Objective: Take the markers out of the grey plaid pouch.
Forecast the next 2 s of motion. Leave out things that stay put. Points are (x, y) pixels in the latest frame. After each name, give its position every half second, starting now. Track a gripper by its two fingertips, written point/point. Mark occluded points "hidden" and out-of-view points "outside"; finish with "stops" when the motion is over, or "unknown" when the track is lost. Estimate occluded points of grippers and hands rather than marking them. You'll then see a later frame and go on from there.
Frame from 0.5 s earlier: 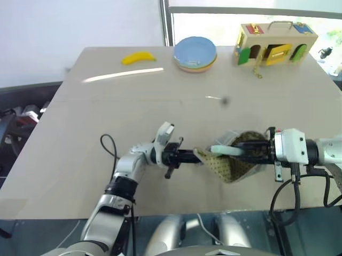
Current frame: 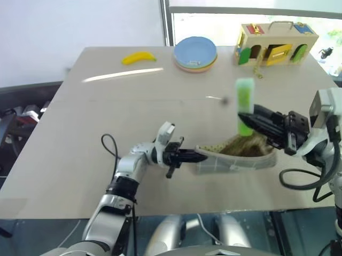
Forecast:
grey plaid pouch: (237, 155) (231, 155) (197, 131) (190, 130) (186, 134)
green highlighter: (245, 107) (270, 89) (280, 152) (285, 157) (282, 158)
left gripper: (208, 156)/(207, 158) (205, 156)/(204, 158) (176, 134)/(175, 136) (157, 108)/(164, 132) (129, 159)/(143, 174)
right gripper: (245, 108)/(238, 114) (269, 89)/(264, 91) (280, 143)/(274, 151) (285, 121)/(269, 133) (297, 171)/(286, 186)

